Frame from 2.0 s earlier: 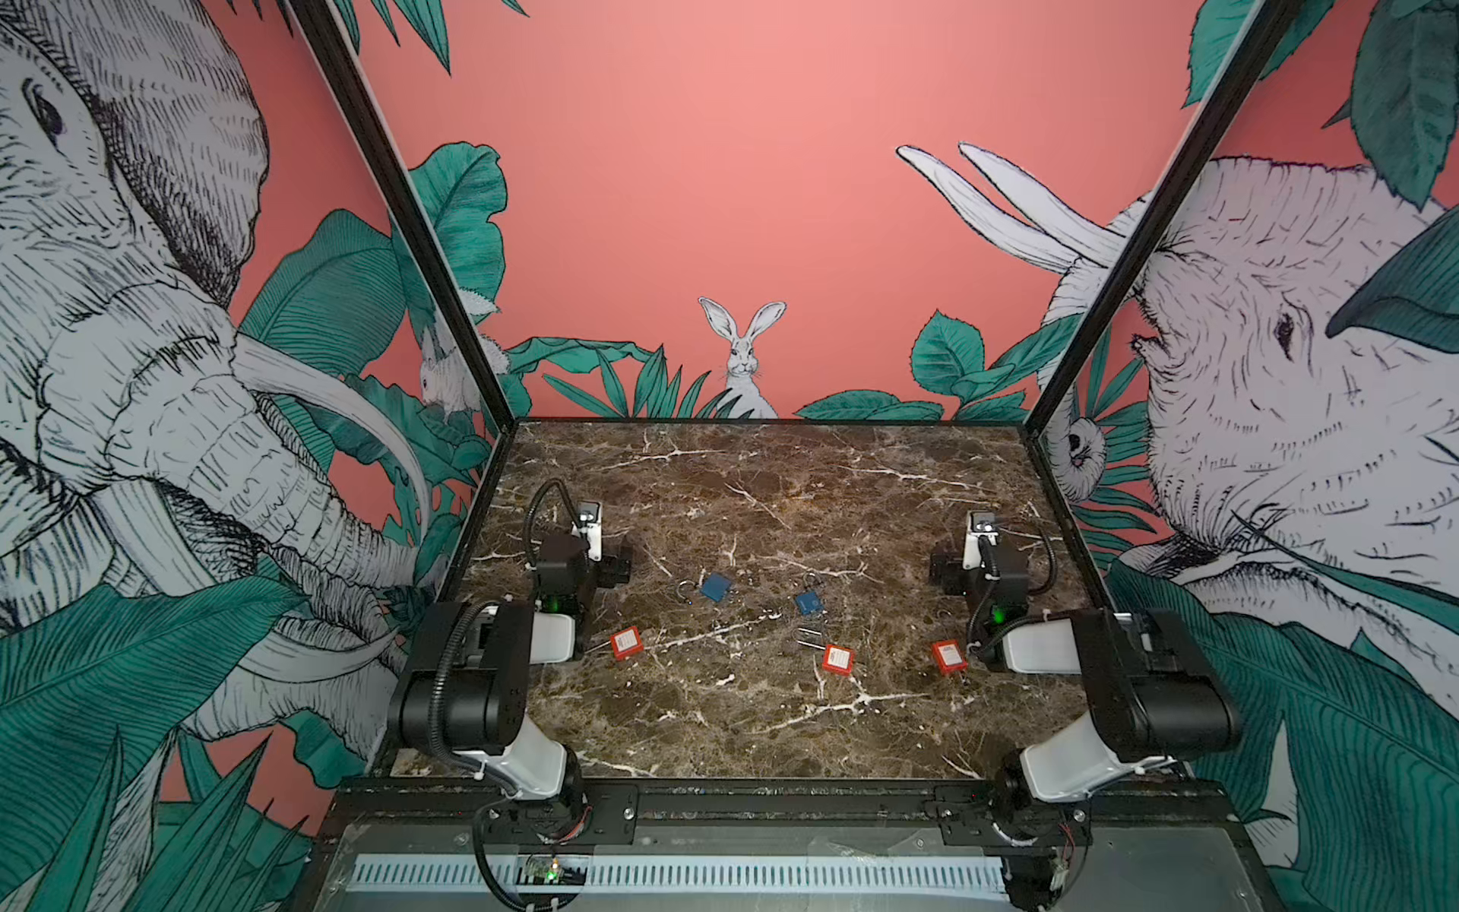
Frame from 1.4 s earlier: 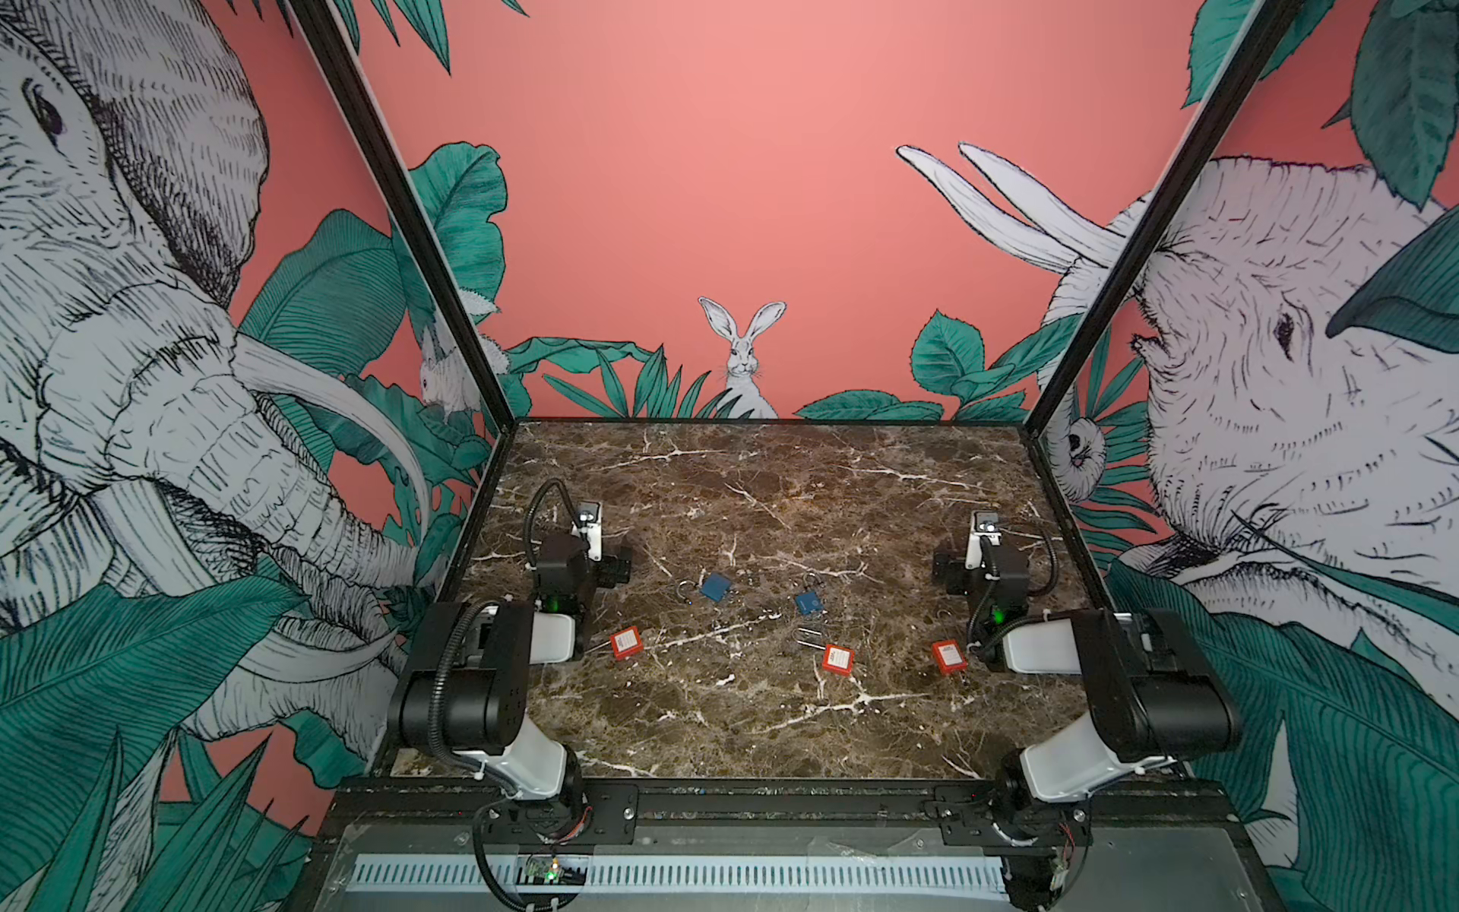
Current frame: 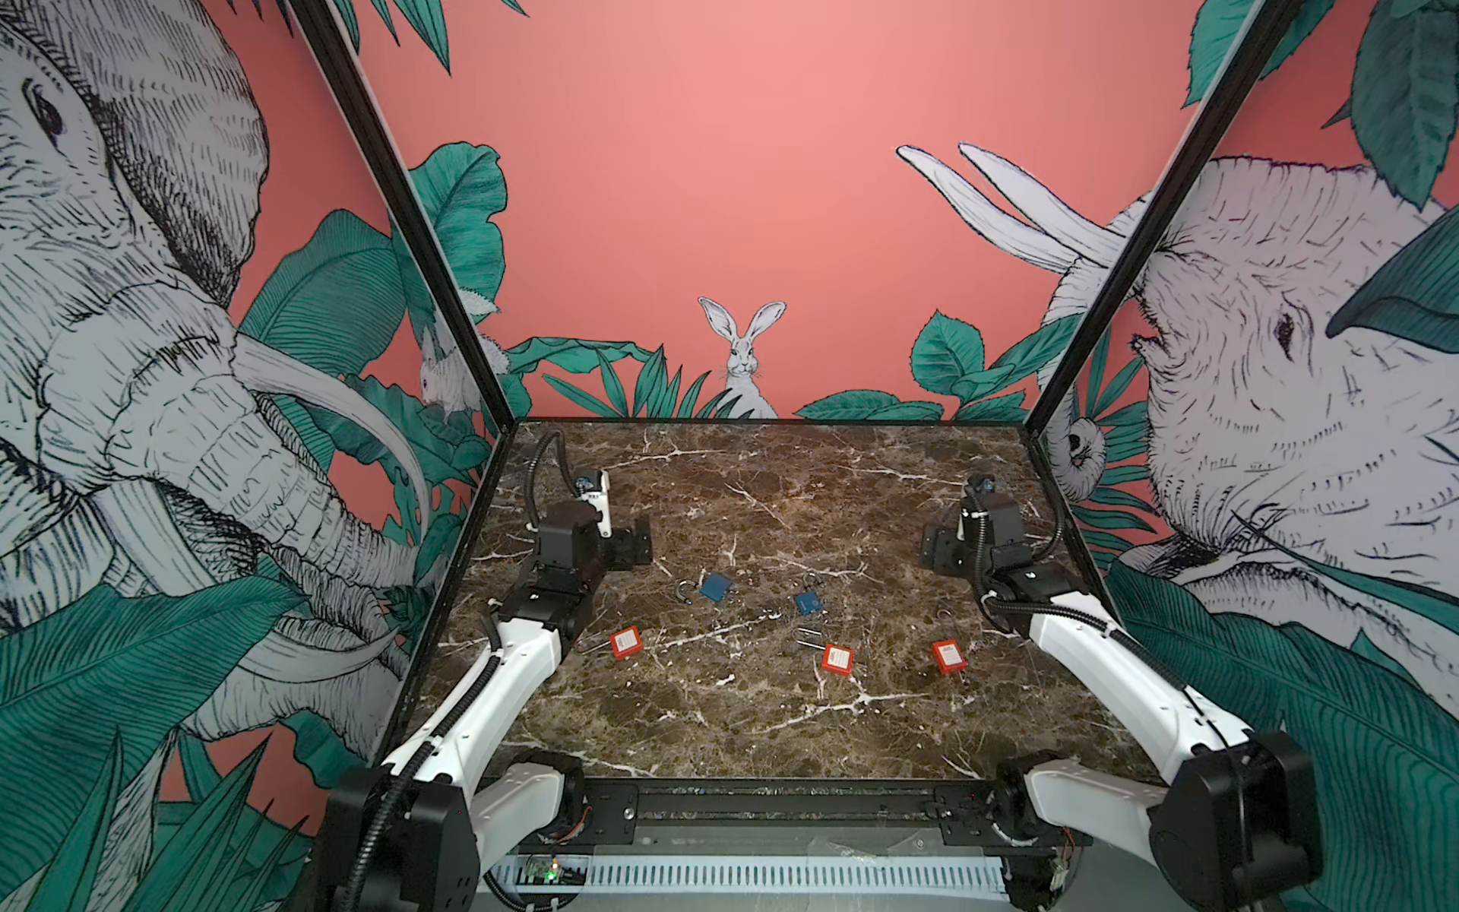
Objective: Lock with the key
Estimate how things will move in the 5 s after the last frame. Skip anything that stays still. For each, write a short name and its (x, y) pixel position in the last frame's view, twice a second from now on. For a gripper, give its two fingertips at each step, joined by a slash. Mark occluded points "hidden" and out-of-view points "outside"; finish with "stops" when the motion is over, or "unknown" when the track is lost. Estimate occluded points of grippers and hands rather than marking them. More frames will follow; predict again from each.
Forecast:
red padlock: (946, 654) (946, 654) (946, 654) (946, 654) hidden hidden (884, 572) (830, 572) (821, 586) stops
left gripper: (650, 554)/(634, 556) (666, 558)/(649, 560) (682, 562)/(664, 564) (698, 565)/(679, 568) (700, 564)/(683, 567) (703, 564)/(687, 566) (729, 536)/(714, 563) (770, 549)/(757, 559) (791, 561)/(780, 568) stops
right gripper: (926, 559)/(941, 563) (924, 592)/(943, 597) (922, 625)/(945, 630) (921, 659)/(946, 663) (919, 651)/(940, 656) (917, 644)/(935, 648) (882, 581)/(891, 572) (832, 591)/(841, 577) (825, 604)/(834, 588) stops

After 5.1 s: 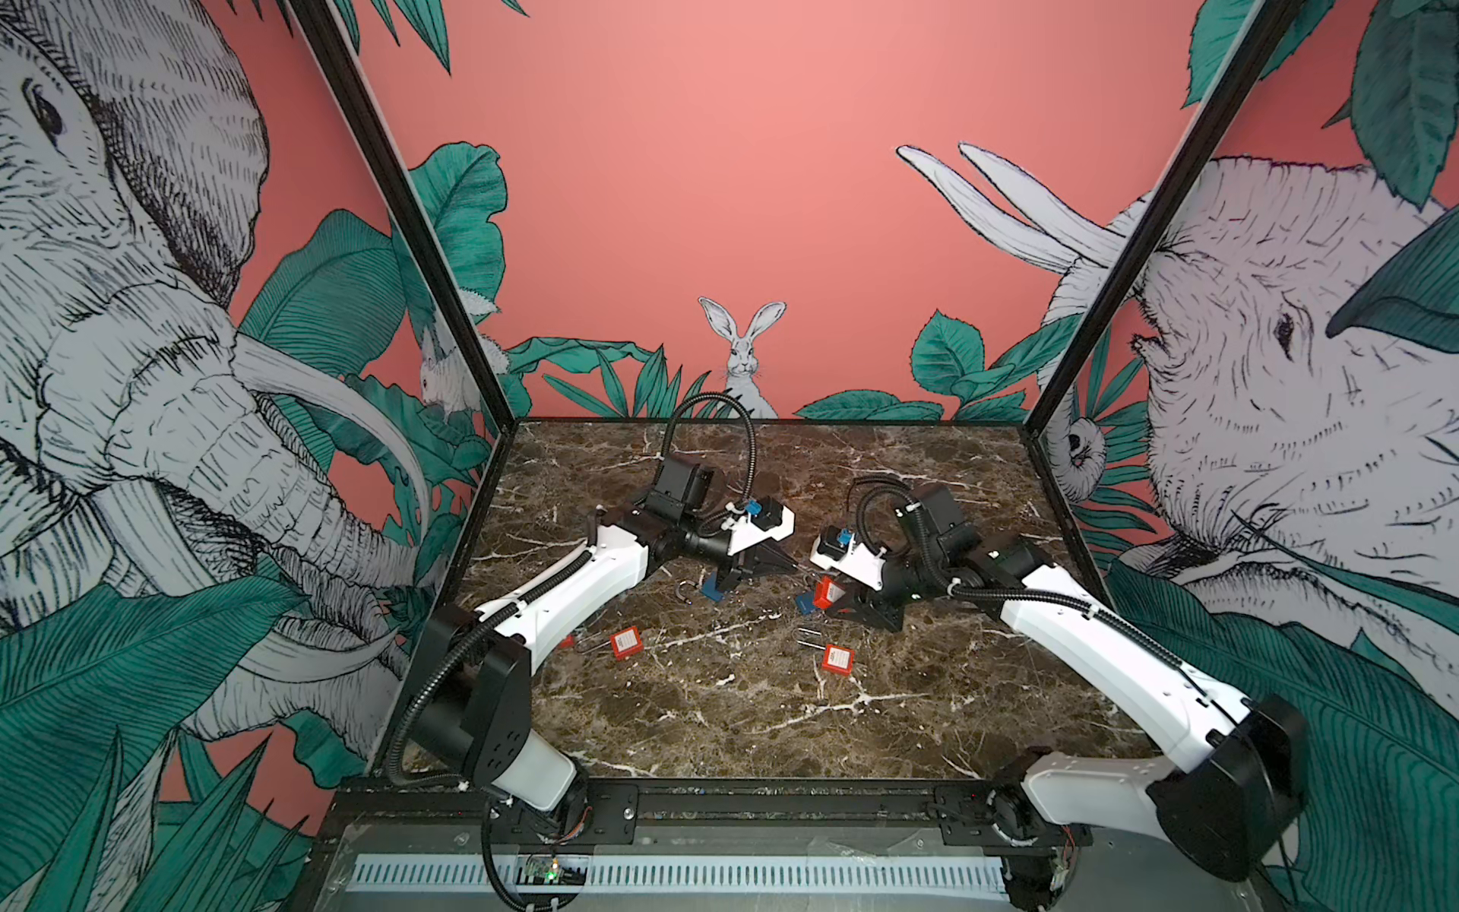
red padlock: (823, 591) (830, 593) (855, 588) (859, 592) stops
left gripper: (798, 565)/(787, 572) (805, 572)/(796, 581) (823, 570)/(814, 584) (829, 574)/(820, 586) (833, 582)/(824, 594) (837, 588)/(828, 599) (841, 592)/(832, 602) (846, 595)/(837, 604) (850, 591)/(844, 600) stops
right gripper: (825, 609)/(834, 593) (843, 609)/(850, 593) (862, 600)/(869, 586) (862, 605)/(869, 590) stops

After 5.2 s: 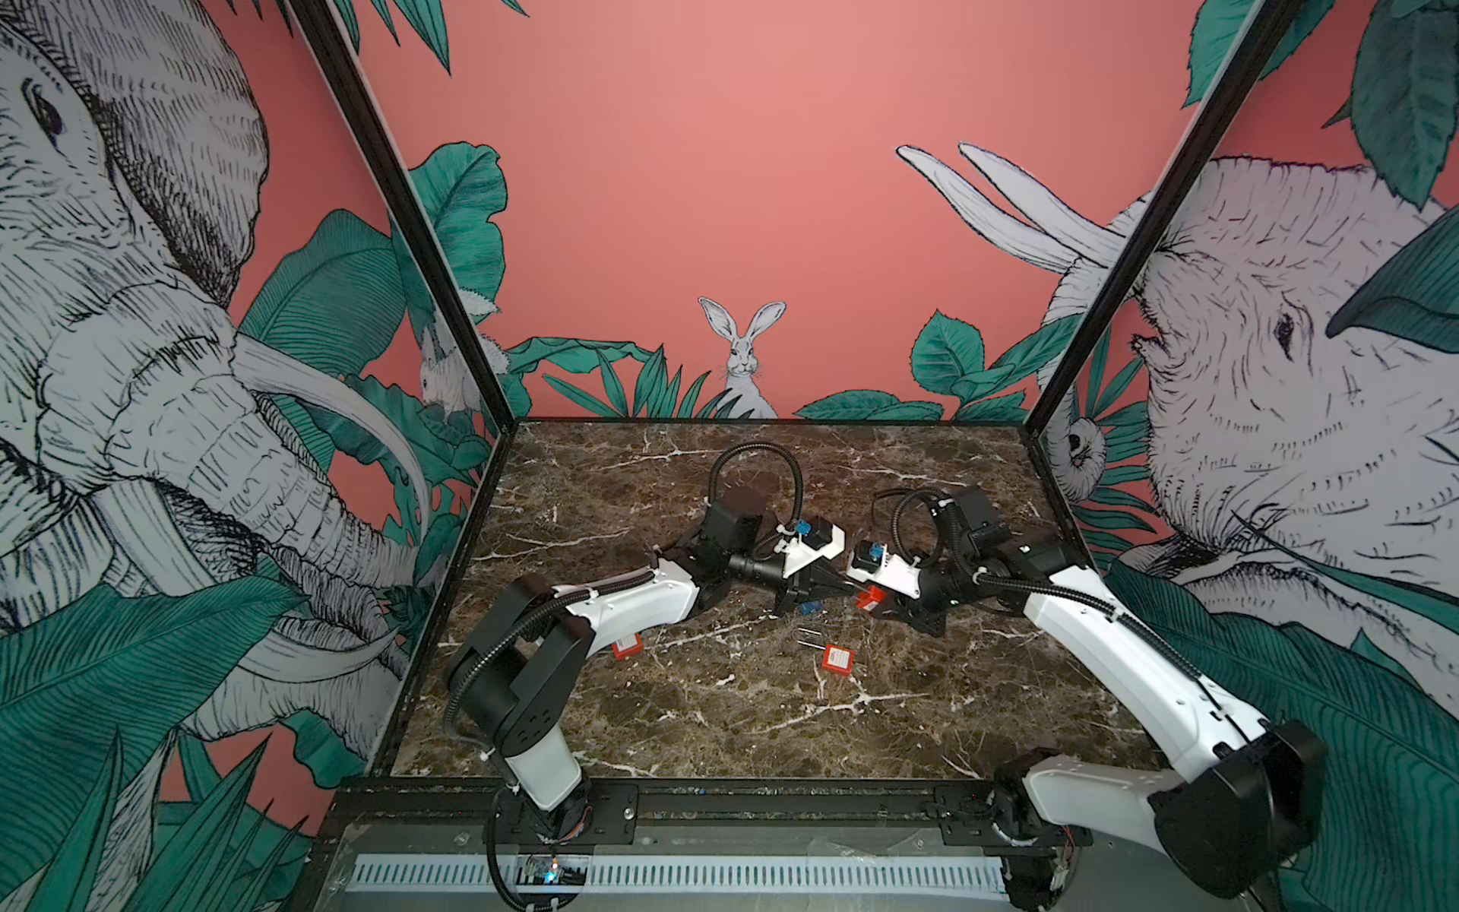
red padlock: (866, 597) (864, 595) (868, 584) (866, 571) (861, 561) (860, 556) (862, 554) (864, 554) (863, 560) stops
left gripper: (853, 586)/(848, 595) (851, 587)/(848, 595) (849, 577)/(847, 584) (843, 563)/(841, 570) (838, 554)/(836, 561) (837, 549)/(835, 556) (838, 546)/(836, 553) (839, 545)/(837, 552) (838, 551)/(835, 558) stops
right gripper: (869, 609)/(875, 593) (864, 607)/(871, 591) (888, 582)/(898, 564) (907, 562)/(918, 541) (900, 560)/(909, 540) (894, 557)/(900, 543) (891, 559)/(895, 546) (890, 567)/(895, 548) (892, 587)/(897, 564) (888, 600)/(892, 581) (883, 595)/(891, 579)

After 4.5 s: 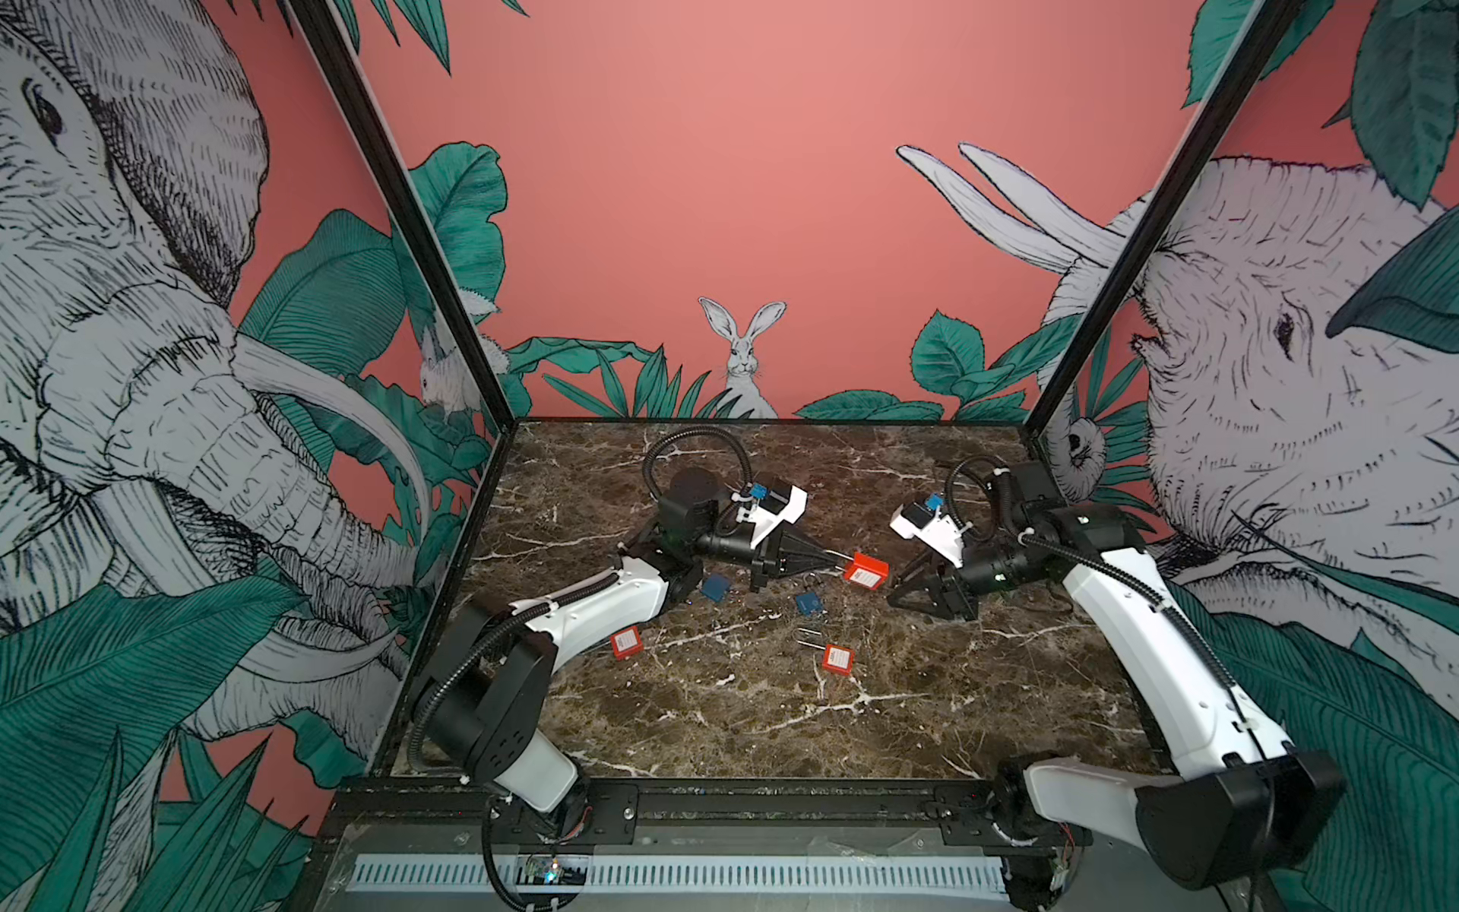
red padlock: (862, 570) (864, 570) (871, 563) (870, 571) (867, 578) (862, 581) (844, 564) (866, 547) (889, 577) (896, 610) (898, 615)
left gripper: (837, 559)/(834, 565) (841, 559)/(839, 565) (846, 554)/(843, 561) (844, 560)/(842, 567) (843, 567)/(841, 574) (838, 568)/(835, 575) (821, 552)/(819, 559) (846, 531)/(843, 538) (876, 556)/(870, 562) (887, 589)/(880, 594) (889, 595)/(882, 599)
right gripper: (887, 600)/(891, 581) (882, 595)/(891, 579) (887, 586)/(896, 572) (888, 590)/(896, 577) (889, 594)/(896, 583) (885, 597)/(892, 586) (898, 607)/(905, 596) (946, 603)/(954, 594) (972, 606)/(983, 601) (974, 616)/(985, 612) (968, 623)/(979, 619)

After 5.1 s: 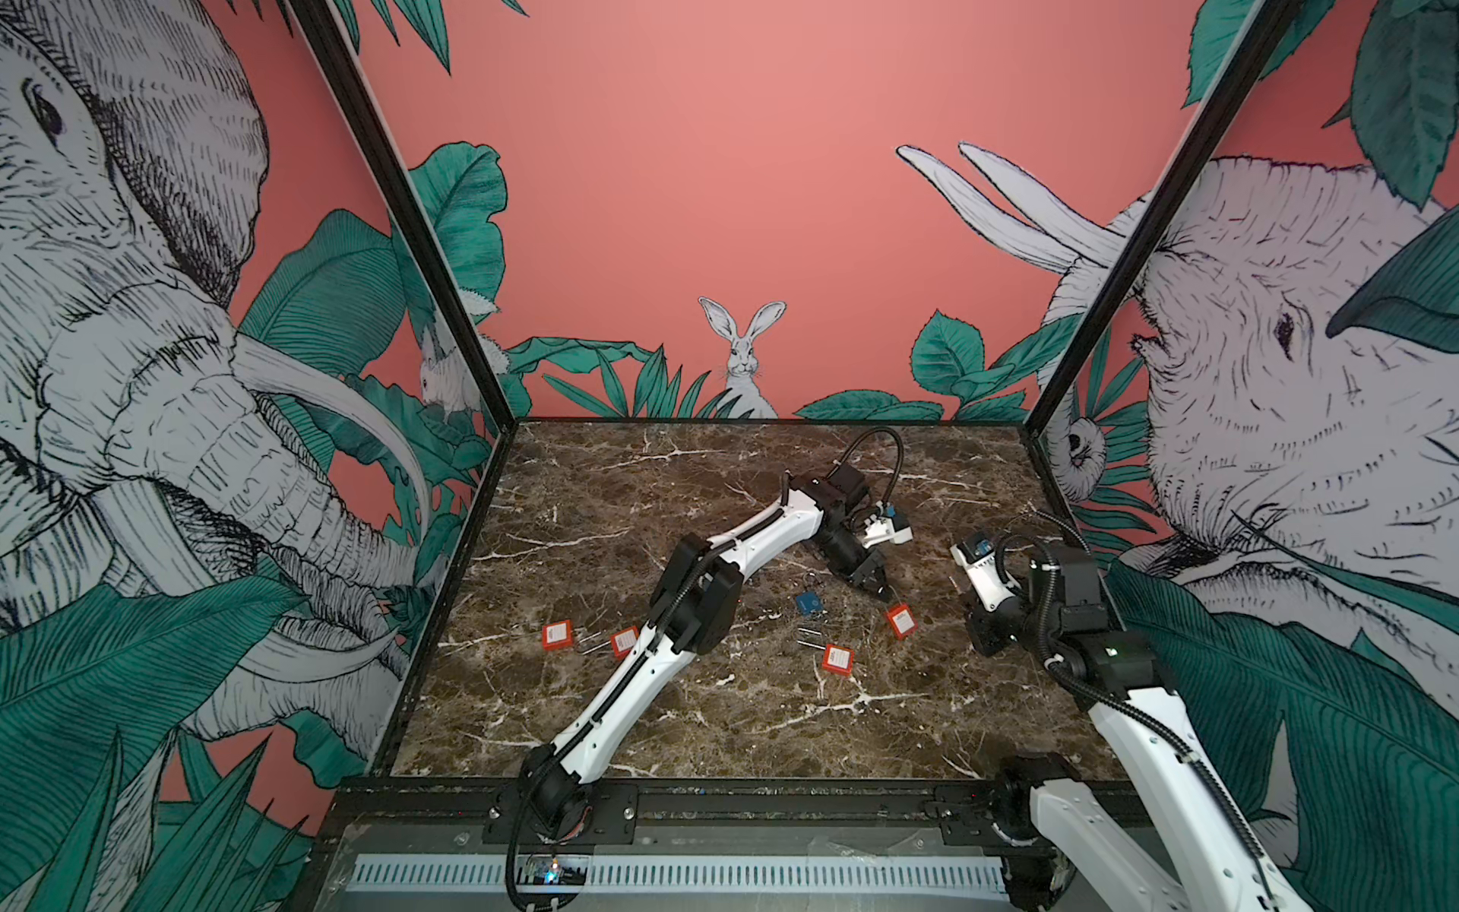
left gripper: (889, 595)/(882, 600) (896, 582)/(882, 585) (818, 516)/(799, 531) (774, 495)/(753, 516) (757, 506)/(736, 530) (741, 514)/(721, 540) (730, 510)/(710, 539) (719, 508)/(701, 540) (711, 515)/(693, 547) (714, 533)/(693, 563) (741, 575)/(715, 596)
right gripper: (967, 625)/(978, 620) (967, 620)/(978, 616) (946, 598)/(957, 603) (930, 591)/(942, 598) (919, 594)/(932, 599) (903, 604)/(917, 605) (869, 638)/(884, 631) (841, 666)/(856, 652) (837, 667)/(848, 654) (832, 664)/(840, 651) (832, 647)/(836, 631)

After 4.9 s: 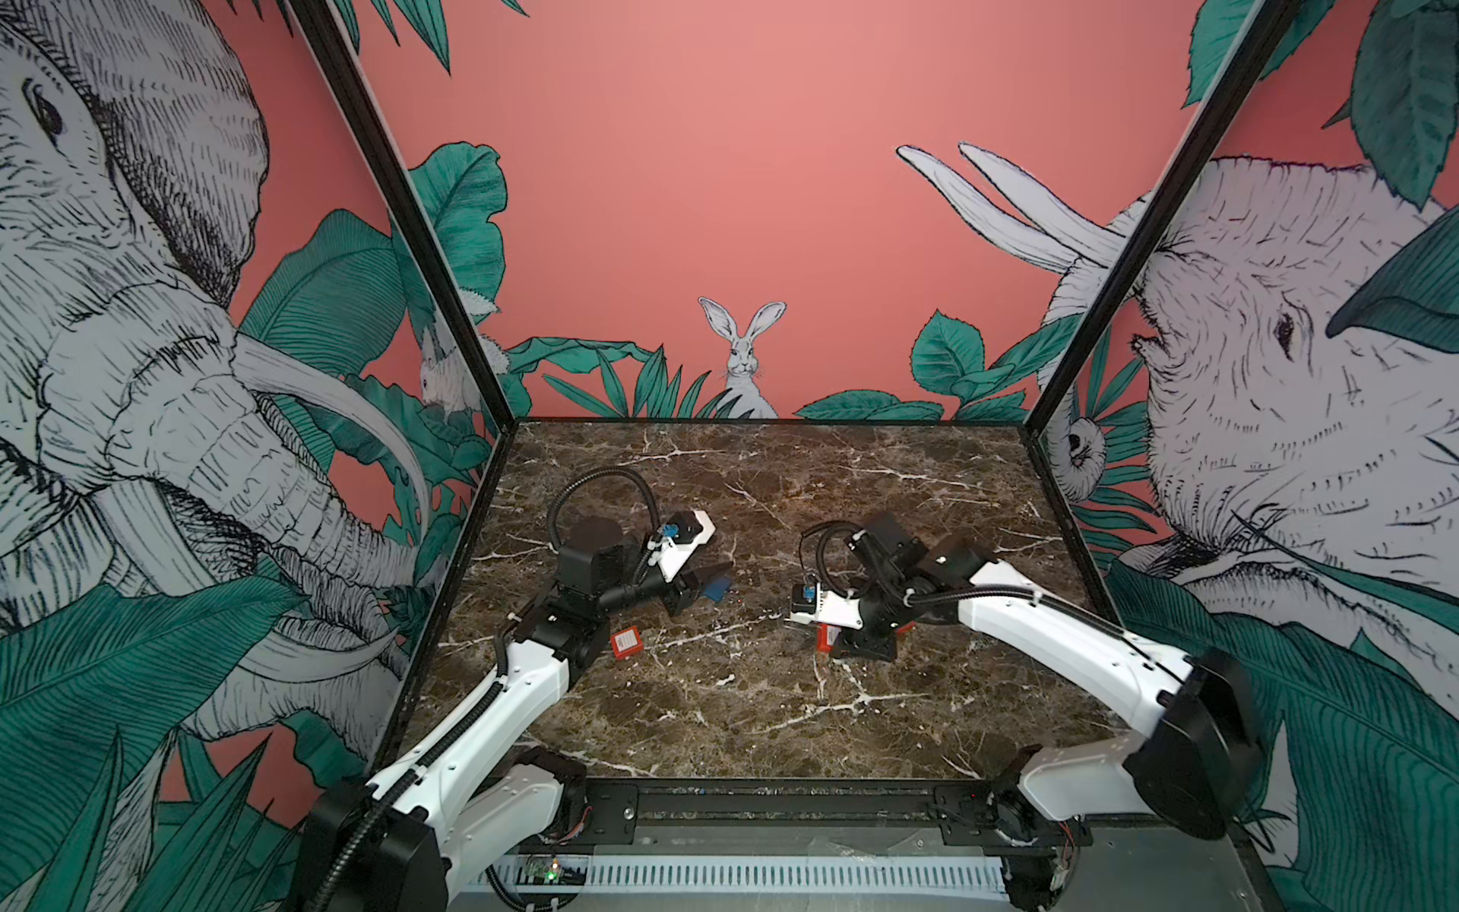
red padlock: (823, 634) (832, 618) (832, 615) (832, 613) (850, 586) stops
left gripper: (732, 565)/(704, 591) (777, 611)/(759, 618) (796, 603)/(779, 615) (809, 600)/(796, 613) (821, 579)/(809, 591) (823, 580)/(816, 589) (826, 582)/(821, 589) stops
right gripper: (830, 650)/(834, 634) (839, 634)/(843, 618) (841, 629)/(845, 613) (841, 625)/(846, 609) (857, 602)/(864, 586) (857, 603)/(865, 587) (857, 604)/(866, 588) (856, 606)/(865, 590) (864, 605)/(875, 588) (893, 608)/(904, 589) (891, 601)/(901, 583)

